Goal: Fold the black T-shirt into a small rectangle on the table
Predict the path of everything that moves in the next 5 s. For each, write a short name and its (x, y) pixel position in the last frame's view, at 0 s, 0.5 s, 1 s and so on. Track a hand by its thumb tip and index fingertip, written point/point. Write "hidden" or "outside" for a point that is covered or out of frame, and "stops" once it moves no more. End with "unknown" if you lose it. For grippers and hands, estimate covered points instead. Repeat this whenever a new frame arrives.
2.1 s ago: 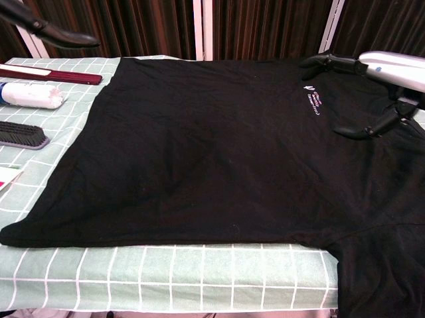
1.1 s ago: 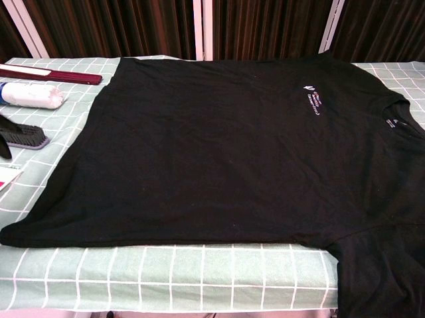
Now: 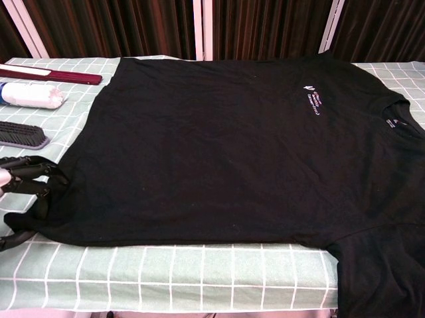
black T-shirt: (247, 160) (248, 160) (248, 160) (248, 160) (248, 160) (249, 157) (251, 152) (250, 162) (234, 152) (233, 129) (239, 127)
left robot hand: (37, 231)/(42, 215) (43, 221)/(49, 208) (45, 219)/(49, 207) (41, 217)/(45, 206) (43, 216)/(48, 206) (30, 197)/(31, 188) (0, 166)/(0, 154) outside outside (37, 65)/(41, 56) (62, 74)/(67, 65)

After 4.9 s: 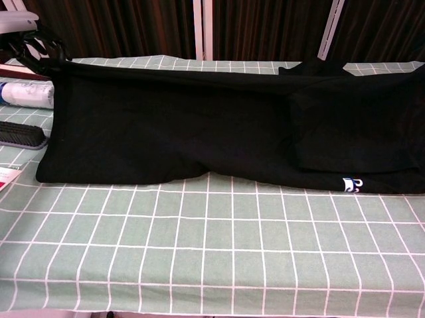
black T-shirt: (238, 127) (242, 128) (244, 129) stops
left robot hand: (57, 72)/(62, 63) (75, 79)/(80, 70) (81, 80)/(86, 72) (79, 79)/(87, 62) (39, 113)/(52, 80) (22, 175)/(36, 140) (62, 181)/(75, 149) (77, 172)/(83, 152) (80, 165)/(83, 153) (81, 164)/(84, 153) (74, 164)/(76, 153)
right robot hand: outside (422, 77)/(416, 67) (411, 79)/(405, 71) (402, 94)/(390, 65) (398, 110)/(381, 56) outside outside outside outside outside outside

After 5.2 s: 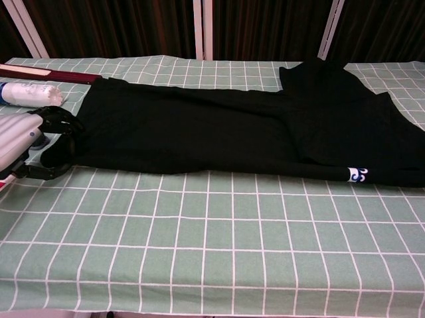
black T-shirt: (248, 129) (246, 149) (241, 170) (238, 172) (238, 172) (238, 172) (238, 172) (239, 171) (237, 172) (235, 175) (234, 176)
left robot hand: (71, 164)/(72, 153) (56, 194)/(57, 182) (34, 221)/(37, 209) (12, 153)/(20, 105) outside outside outside outside outside outside outside
right robot hand: outside outside outside outside (363, 79)/(345, 61) (328, 81)/(316, 67) (323, 88)/(314, 77) (323, 74)/(316, 64) (368, 102)/(361, 92) (394, 150)/(354, 113) (406, 143)/(364, 100)

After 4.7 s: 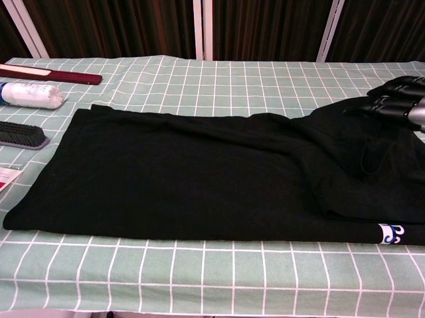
black T-shirt: (234, 176) (234, 176) (234, 176) (233, 176) (232, 177) (232, 178) (232, 178) (232, 178) (232, 178) (233, 176) (218, 174)
left robot hand: outside outside outside outside outside outside (20, 156)/(52, 113) (46, 163)/(81, 124) (63, 169)/(98, 131) (67, 164)/(92, 146) (48, 143)/(67, 131)
right robot hand: (405, 166)/(345, 111) (406, 129)/(377, 93) (394, 118)/(382, 99) (391, 114)/(383, 107) (382, 137)/(370, 130) (416, 127)/(376, 87) outside outside outside outside outside

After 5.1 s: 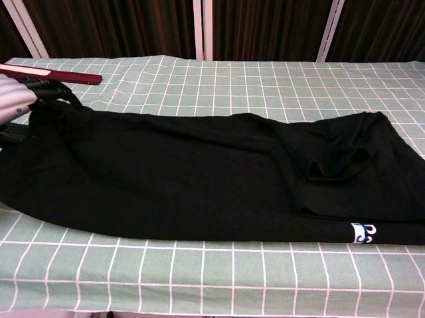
black T-shirt: (214, 174) (156, 169) (170, 165) (224, 166) (248, 170) (260, 173) (259, 173) (256, 173) (256, 173) (256, 173) (262, 176)
left robot hand: (43, 138)/(61, 126) outside (48, 75)/(64, 63) (206, 82)/(232, 67) (290, 102)/(311, 90) (334, 129)/(353, 116) (312, 130)/(330, 96) (188, 119)/(209, 56) (38, 139)/(66, 70) (47, 152)/(76, 83) (37, 145)/(68, 76)
right robot hand: outside outside outside outside outside outside outside outside (326, 181)/(287, 146) (387, 206)/(344, 179) (404, 154)/(368, 122)

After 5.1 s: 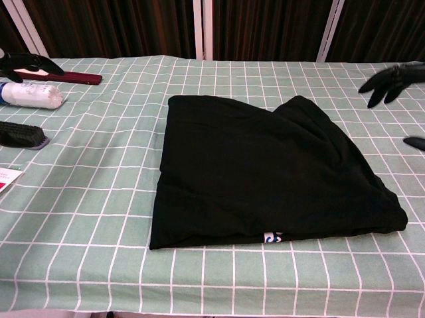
black T-shirt: (263, 176) (263, 176) (263, 176) (264, 176) (268, 175) (268, 175) (268, 175) (267, 175) (280, 174) (312, 169) (284, 174)
left robot hand: (34, 143)/(64, 74) (12, 151)/(42, 76) (1, 157)/(31, 84) (5, 157)/(36, 85) (8, 162)/(42, 91) (8, 167)/(43, 97) (10, 172)/(45, 102) (9, 170)/(44, 100) (8, 164)/(44, 94) (8, 163)/(46, 92) (2, 164)/(38, 94)
right robot hand: (403, 140)/(369, 107) (321, 102)/(300, 84) (290, 107)/(277, 103) (302, 105)/(297, 102) (330, 111)/(322, 103) (371, 137)/(340, 110) (394, 166)/(351, 133) (382, 182)/(340, 152) (387, 171)/(346, 145) (402, 130)/(366, 113) (304, 149)/(274, 141)

